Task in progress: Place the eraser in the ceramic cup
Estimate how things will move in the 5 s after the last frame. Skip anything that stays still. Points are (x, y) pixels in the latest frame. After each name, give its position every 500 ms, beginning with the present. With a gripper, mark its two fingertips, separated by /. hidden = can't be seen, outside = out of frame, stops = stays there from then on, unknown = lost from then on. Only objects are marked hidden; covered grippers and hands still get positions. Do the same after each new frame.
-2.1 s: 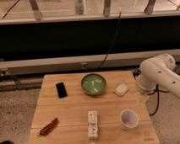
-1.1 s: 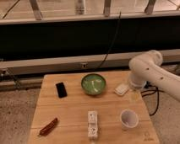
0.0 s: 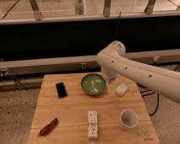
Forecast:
robot's right gripper: (111, 92)/(103, 74) (104, 89)/(94, 72) (99, 87)/(89, 71) (94, 85)/(82, 70) (88, 84)/(75, 70) (85, 83)/(70, 71) (83, 83)/(67, 72) (81, 84)/(65, 74) (78, 84)/(61, 76) (74, 86)/(58, 79) (74, 86)/(57, 81)

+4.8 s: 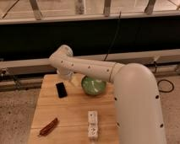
robot's right gripper: (75, 86)/(58, 80) (74, 86)/(57, 81) (73, 87)/(56, 83) (72, 89)/(55, 85) (71, 89)/(55, 86) (71, 90)/(55, 88) (71, 90)/(55, 88) (71, 90)/(55, 88) (71, 90)/(55, 88) (70, 90)/(55, 88) (69, 90)/(56, 89)

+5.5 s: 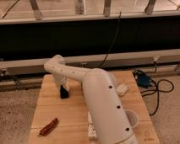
black eraser: (64, 91) (64, 89) (64, 87) (66, 84) (70, 82) (74, 79) (78, 78) (82, 79) (87, 80) (93, 81) (96, 82)
robot's right gripper: (64, 90)/(60, 89) (62, 88)/(61, 88) (64, 85)/(62, 85) (65, 83)/(63, 82) (70, 78)/(68, 78) (75, 78)/(74, 77) (79, 77)/(78, 76) (83, 77)/(81, 76) (88, 79)/(87, 78) (94, 80)/(92, 79) (98, 81)/(97, 80)

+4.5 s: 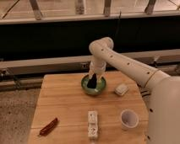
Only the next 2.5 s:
black eraser: (93, 81) (96, 82) (102, 85) (109, 88) (113, 93) (118, 97)
robot's right gripper: (94, 80)/(92, 79) (98, 81)/(97, 80) (103, 83)/(102, 82) (110, 86)/(109, 85) (115, 90)/(113, 89) (119, 95)/(118, 94)

